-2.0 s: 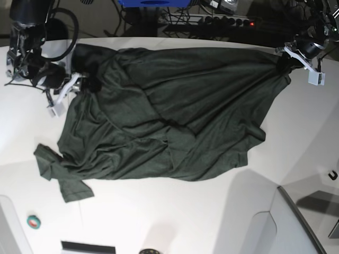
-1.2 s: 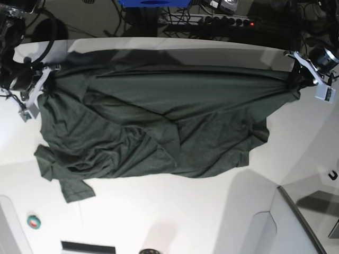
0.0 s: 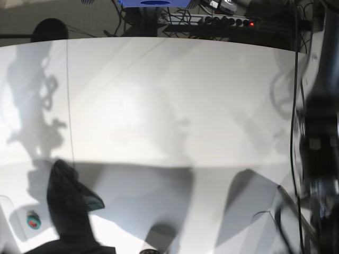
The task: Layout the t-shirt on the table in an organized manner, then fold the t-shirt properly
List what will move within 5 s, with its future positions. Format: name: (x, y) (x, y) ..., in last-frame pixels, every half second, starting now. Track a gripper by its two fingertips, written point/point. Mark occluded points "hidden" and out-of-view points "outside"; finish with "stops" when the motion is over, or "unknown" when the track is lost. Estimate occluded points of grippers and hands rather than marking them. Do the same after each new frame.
dark green t-shirt: (74, 222) (147, 167) (159, 139) (161, 131) (162, 127) (163, 120) (163, 117) (163, 117) (159, 123) (153, 131) (148, 138)
robot's left gripper: outside (283, 149)/(283, 149) (284, 88)/(284, 88) (285, 79)/(285, 78) (282, 75)/(281, 75) (281, 63)/(280, 62) (308, 80)/(292, 66) (303, 119)/(303, 119) (254, 131)/(254, 131) (249, 163)/(249, 163) (280, 161)/(279, 161)
robot's right gripper: outside (58, 135)/(56, 136) (71, 93)/(70, 94) (70, 86)/(69, 87) (68, 88)/(67, 88) (70, 79)/(68, 80) (66, 88)/(51, 94) (70, 138)/(69, 138) (90, 130)/(90, 131) (61, 148)/(61, 148) (63, 152)/(61, 153)

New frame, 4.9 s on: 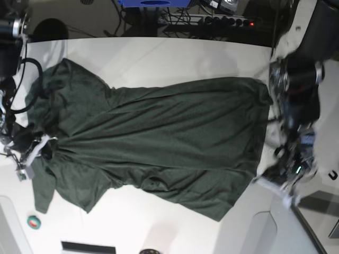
robot's left gripper: (269, 183)/(269, 183) (281, 89)/(281, 89) (272, 73)/(254, 74) (264, 80)/(250, 86) (273, 96)/(259, 101) (272, 76)/(272, 76) (253, 86)/(253, 86) (286, 112)/(286, 112) (287, 109)/(287, 109) (261, 98)/(261, 98) (286, 97)/(286, 97)
robot's right gripper: (54, 159)/(54, 159) (105, 110)/(104, 111) (100, 93)/(99, 94) (91, 94)/(90, 95) (91, 94)/(90, 95) (92, 91)/(90, 92) (92, 92)/(91, 93) (92, 91)/(91, 92) (92, 89)/(91, 90) (91, 89)/(90, 90) (62, 93)/(61, 93)

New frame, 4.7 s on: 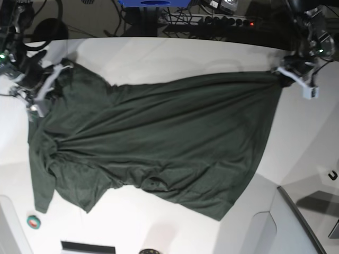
dark green t-shirt: (151, 135) (151, 134) (151, 133) (151, 132) (151, 132) (151, 132) (151, 129) (150, 125) stops
robot's left gripper: (282, 85)/(281, 85) (286, 94)/(286, 94) (293, 91)/(293, 91) (292, 68)/(292, 68) (285, 65)/(273, 70) (273, 80)/(270, 82) (280, 82)/(279, 83) (276, 78)/(275, 78) (276, 76)/(276, 76) (277, 76)/(277, 77) (280, 77)/(279, 77)
robot's right gripper: (66, 98)/(64, 99) (38, 96)/(29, 97) (41, 87)/(30, 83) (44, 97)/(37, 94) (43, 93)/(42, 93) (43, 93)/(42, 93) (34, 85)/(33, 85) (55, 86)/(42, 90) (108, 72)/(94, 83) (116, 72)/(107, 80) (113, 69)/(106, 75)

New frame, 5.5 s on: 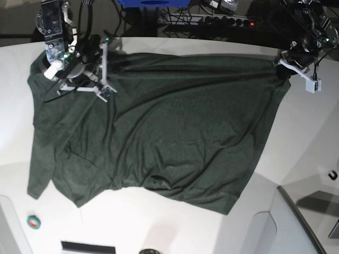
dark green t-shirt: (151, 124) (151, 124) (151, 124) (151, 124) (151, 124) (152, 122) (153, 119) (153, 114) stops
robot's left gripper: (280, 77)/(280, 77) (280, 77)/(279, 77) (280, 77)/(279, 77) (280, 77)/(279, 77) (280, 77)/(279, 77) (280, 76)/(279, 76) (285, 68)/(284, 68) (285, 71)/(284, 71) stops
robot's right gripper: (108, 70)/(104, 74) (108, 67)/(103, 72) (115, 73)/(107, 81) (117, 74)/(109, 82) (120, 74)/(115, 78) (113, 76)/(113, 77) (106, 48)/(106, 49) (109, 31)/(108, 32) (117, 37)/(108, 46) (124, 27)/(114, 44) (132, 27)/(124, 43)

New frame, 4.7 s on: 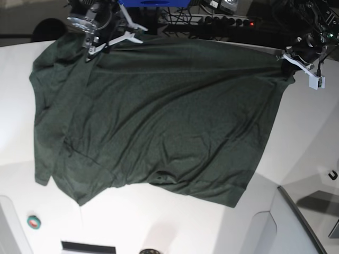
dark green t-shirt: (153, 114) (153, 114) (150, 128) (153, 150) (162, 198) (149, 222) (147, 225) (152, 221) (154, 217) (149, 220) (159, 222)
robot's left gripper: (284, 73)/(284, 73) (285, 72)/(284, 72) (283, 96)/(283, 95) (291, 158)/(291, 158) (308, 238)/(308, 238) outside outside outside outside outside outside
robot's right gripper: (126, 24)/(118, 41) (121, 37)/(119, 40) (107, 71)/(107, 72) (83, 156)/(82, 157) outside outside outside outside outside outside (56, 235)/(56, 236)

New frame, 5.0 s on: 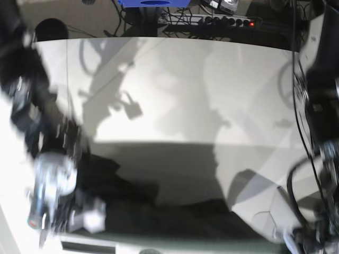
dark green t-shirt: (159, 222) (160, 158) (164, 142) (169, 131) (176, 133) (179, 134) (179, 134) (176, 132) (172, 128) (168, 125) (166, 124)
robot's left gripper: outside (299, 128)/(299, 128) (285, 80)/(284, 80) (286, 74)/(285, 74) (298, 78)/(287, 72) (313, 98)/(301, 94) (312, 95)/(301, 92) (312, 94)/(300, 90) (310, 92)/(299, 89) (282, 93)/(271, 89) (271, 82)/(261, 78)
robot's right gripper: (56, 235)/(56, 236) (87, 113)/(86, 114) (94, 79)/(93, 80) (86, 66)/(80, 72) (72, 113)/(54, 123) (93, 160)/(77, 164) (78, 168)/(61, 168) (78, 157)/(68, 157) (47, 143)/(46, 143) (41, 108)/(36, 108) (55, 96)/(54, 96)

